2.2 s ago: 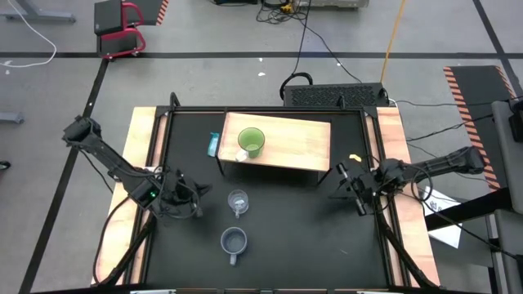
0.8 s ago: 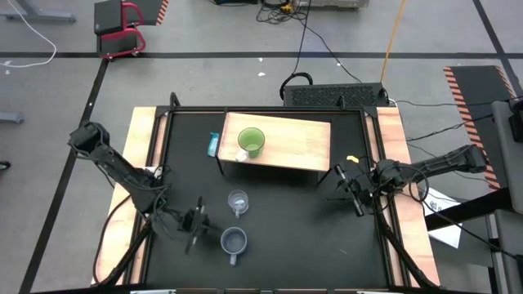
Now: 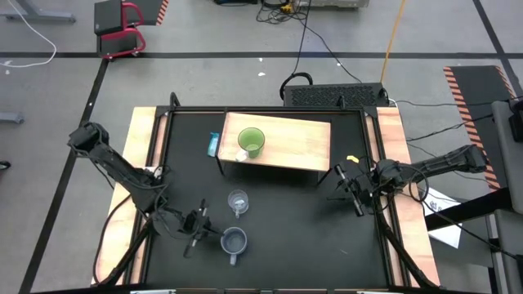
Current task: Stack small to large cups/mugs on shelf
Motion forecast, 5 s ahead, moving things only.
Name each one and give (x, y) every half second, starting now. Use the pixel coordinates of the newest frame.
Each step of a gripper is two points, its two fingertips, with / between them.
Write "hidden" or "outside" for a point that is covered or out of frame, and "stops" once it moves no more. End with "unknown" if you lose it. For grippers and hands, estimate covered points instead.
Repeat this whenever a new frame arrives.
left gripper: (223, 236)/(224, 234) (224, 241)/(225, 239) (226, 243)/(226, 241) (227, 243)/(228, 241) (224, 243)/(225, 241) (224, 247)/(229, 238) (226, 249)/(231, 238) (229, 247)/(235, 236) (227, 252)/(235, 241) stops

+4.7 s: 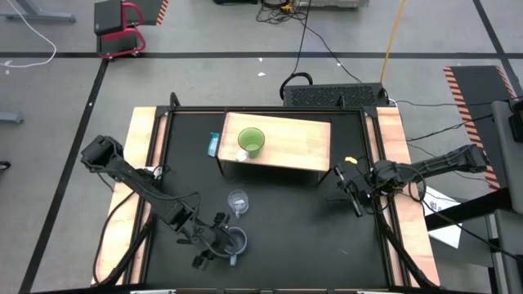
gray mug: (234, 243) (233, 242) (233, 242) (233, 241) (233, 241) (234, 240) (236, 235) (233, 226) (226, 218) (218, 211) (217, 209)
left gripper: (230, 250)/(237, 241) (228, 250)/(236, 241) (227, 251)/(235, 242) (228, 250)/(233, 243) (228, 248)/(231, 244) (228, 247)/(231, 243) (227, 241)/(230, 238) (223, 234)/(226, 231) (216, 226)/(218, 223) (208, 218)/(209, 216) (206, 216)/(208, 214)

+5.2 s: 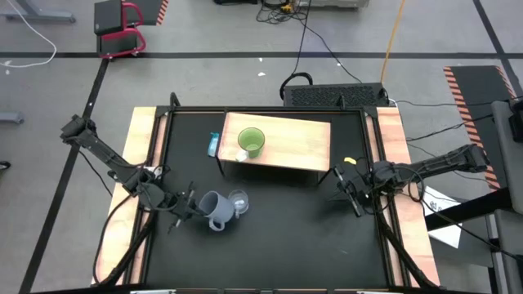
gray mug: (217, 209) (224, 195) (241, 189) (248, 167) (258, 149) (273, 136) (289, 118) (297, 123) (286, 134) (283, 141) (283, 149)
left gripper: (207, 216)/(208, 214) (215, 204)/(216, 202) (235, 200)/(235, 198) (242, 178)/(242, 176) (252, 160)/(253, 158) (268, 148)/(269, 145) (286, 129)/(286, 127) (297, 132)/(297, 129) (289, 143)/(289, 139) (282, 150)/(283, 147) (280, 158)/(281, 154)

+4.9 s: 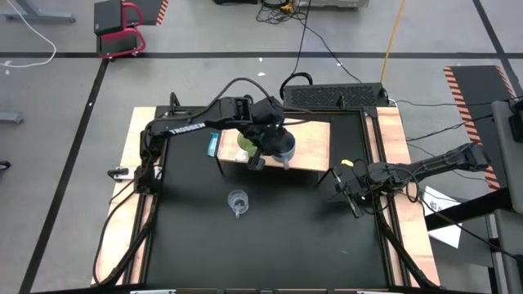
left gripper: (280, 158)/(281, 154) (279, 158)/(280, 155) (278, 159)/(279, 156) (278, 159)/(279, 156) (279, 159)/(280, 155) (280, 158)/(282, 155) (281, 159)/(283, 156) (280, 160)/(283, 154) (278, 162)/(284, 152) (272, 161)/(279, 151) (245, 163)/(252, 154)

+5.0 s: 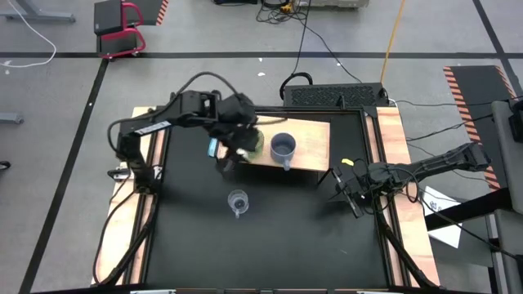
left gripper: (245, 163)/(252, 154) (224, 175)/(230, 165) (221, 187)/(224, 182) (217, 189)/(218, 188) (213, 189)/(214, 187) (213, 194)/(214, 192) (213, 195)/(214, 194) (209, 203)/(210, 201) (205, 209)/(206, 207) (215, 206)/(216, 204) (234, 206)/(235, 203)

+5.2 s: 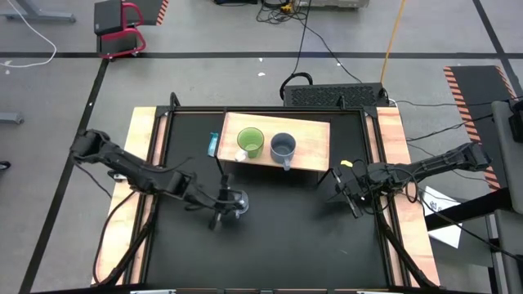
left gripper: (242, 207)/(243, 204) (237, 203)/(238, 196) (236, 202)/(236, 194) (234, 201)/(235, 191) (233, 200)/(234, 189) (232, 207)/(235, 197) (231, 212)/(236, 202) (231, 212)/(236, 202) (231, 212)/(236, 202) stops

